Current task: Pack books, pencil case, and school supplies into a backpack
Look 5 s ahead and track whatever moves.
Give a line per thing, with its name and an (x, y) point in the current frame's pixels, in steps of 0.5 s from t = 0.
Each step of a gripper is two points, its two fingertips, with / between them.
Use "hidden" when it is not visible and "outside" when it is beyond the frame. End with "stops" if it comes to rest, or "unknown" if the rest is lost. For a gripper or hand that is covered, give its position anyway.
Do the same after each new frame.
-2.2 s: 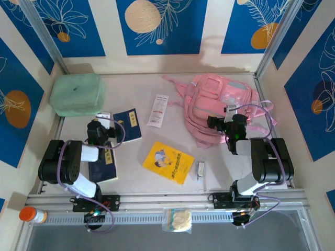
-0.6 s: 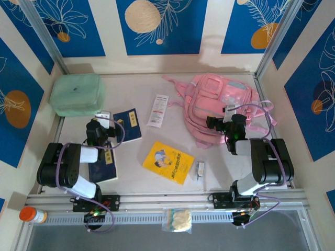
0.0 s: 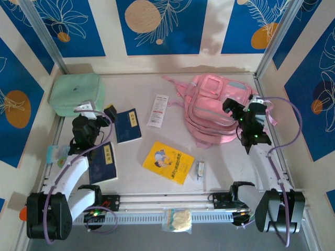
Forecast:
pink backpack: (220, 109) (220, 109) (220, 109) (211, 108) (202, 107) (198, 107) (198, 107) (199, 106) (202, 107) (205, 108) (207, 108)
left gripper: (109, 106)/(112, 108) (120, 113)/(122, 117) (151, 135)/(150, 143) (155, 134)/(153, 142) (159, 133)/(156, 142) (168, 132)/(164, 142) (188, 134)/(182, 140) (193, 131)/(187, 138) (196, 134)/(189, 140) (200, 137)/(192, 142) (206, 139)/(197, 143)
right gripper: (226, 101)/(225, 106) (224, 124)/(234, 138) (222, 129)/(233, 146) (206, 129)/(213, 140) (189, 129)/(193, 134) (196, 120)/(206, 132) (219, 122)/(227, 133) (221, 123)/(224, 128) (220, 126)/(223, 130) (219, 128)/(222, 132) (218, 130)/(221, 134)

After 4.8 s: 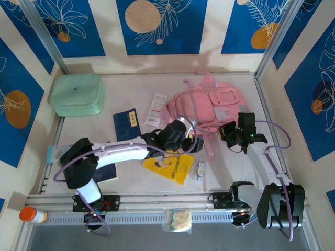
pink backpack: (207, 108) (208, 109) (208, 108) (207, 107) (207, 105) (206, 106) (206, 106) (208, 106) (213, 106) (215, 106) (216, 106)
left gripper: (202, 139)/(194, 143) (211, 138)/(203, 142) (210, 136)/(203, 140) (202, 133)/(197, 136) (194, 130)/(191, 132) (197, 131)/(194, 133) (201, 132)/(198, 134) (198, 131)/(195, 134) (192, 131)/(189, 133) (194, 130)/(191, 133) (203, 130)/(200, 132)
right gripper: (219, 130)/(221, 134) (218, 129)/(220, 133) (219, 128)/(221, 132) (221, 126)/(223, 130) (223, 123)/(225, 128) (217, 126)/(219, 131) (211, 130)/(213, 134) (214, 126)/(217, 133) (224, 119)/(228, 130) (225, 120)/(229, 130) (218, 126)/(221, 132)

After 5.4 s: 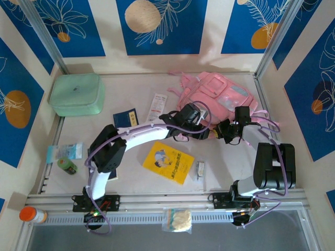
pink backpack: (216, 106) (216, 105) (215, 105) (216, 105) (213, 105) (208, 104) (206, 103) (207, 102) (204, 104) (201, 106) (202, 107)
left gripper: (210, 130)/(206, 132) (211, 130)/(208, 131) (210, 129)/(208, 131) (205, 128)/(204, 129) (198, 126)/(197, 128) (195, 126)/(193, 128) (195, 127)/(194, 128) (195, 126)/(194, 127) (187, 125)/(186, 127) (182, 126)/(181, 127) (183, 126)/(182, 128)
right gripper: (214, 130)/(216, 134) (213, 131)/(215, 135) (212, 130)/(214, 134) (213, 128)/(215, 133) (216, 125)/(218, 129) (216, 120)/(222, 129) (210, 122)/(216, 133) (205, 126)/(209, 132) (213, 123)/(216, 128) (206, 122)/(214, 131) (194, 128)/(202, 140)

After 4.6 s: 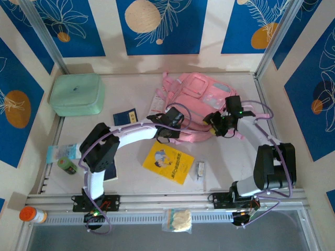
pink backpack: (200, 106) (202, 107) (196, 106) (192, 105) (192, 104) (194, 103) (196, 102) stops
white printed stationery packet: (156, 110) (156, 110) (153, 116) (151, 120) (151, 122) (153, 124) stops
left gripper: (181, 126)/(180, 128) (184, 127)/(183, 128) (184, 127)/(183, 128) (185, 126)/(184, 128) (186, 124)/(185, 125) (179, 116)/(178, 118) (183, 127)/(177, 129) (187, 123)/(182, 129) (190, 120)/(185, 127) (192, 119)/(186, 125) (193, 121)/(187, 127)
right gripper: (204, 122)/(213, 132) (192, 130)/(199, 142) (204, 125)/(211, 134) (208, 124)/(214, 130) (199, 127)/(205, 133) (203, 126)/(206, 131) (207, 124)/(209, 129) stops

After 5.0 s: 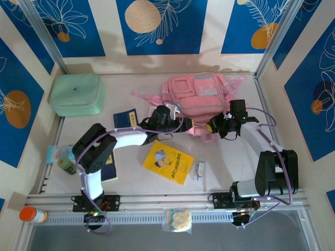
left gripper: (193, 121)/(187, 127) (189, 127)/(184, 127) (191, 125)/(185, 125) (192, 126)/(186, 125) (191, 128)/(186, 125) (188, 124)/(187, 125) (188, 124)/(187, 125) (177, 116)/(176, 117) (174, 110)/(172, 113) (172, 104)/(167, 109) (172, 137)/(166, 145)
right gripper: (207, 125)/(209, 130) (206, 125)/(209, 130) (206, 124)/(209, 129) (206, 124)/(208, 129) (206, 124)/(208, 129) (206, 124)/(208, 129) (207, 123)/(209, 128) (212, 124)/(215, 129) (207, 122)/(211, 129) (202, 120)/(208, 130) (186, 141)/(197, 147)

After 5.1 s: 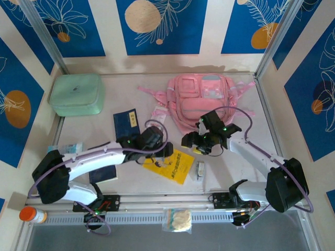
yellow book: (169, 163) (169, 163) (169, 163) (168, 166) (171, 165) (177, 160) (177, 159) (175, 159) (172, 160) (171, 160) (170, 159)
left gripper: (172, 146)/(165, 154) (163, 167)/(152, 173) (164, 162)/(148, 175) (161, 164)/(146, 172) (166, 160)/(151, 167) (173, 151)/(161, 159) (173, 148)/(161, 157) (170, 151)/(159, 159) (166, 153)/(156, 162) (164, 154)/(155, 163) (164, 154)/(154, 164)
right gripper: (183, 146)/(194, 152) (176, 148)/(189, 152) (176, 152)/(191, 156) (174, 157)/(188, 161) (177, 154)/(191, 158) (180, 153)/(194, 157) (181, 154)/(195, 158) (177, 156)/(191, 159) (174, 158)/(188, 160) (171, 158)/(186, 160) (171, 157)/(185, 159)

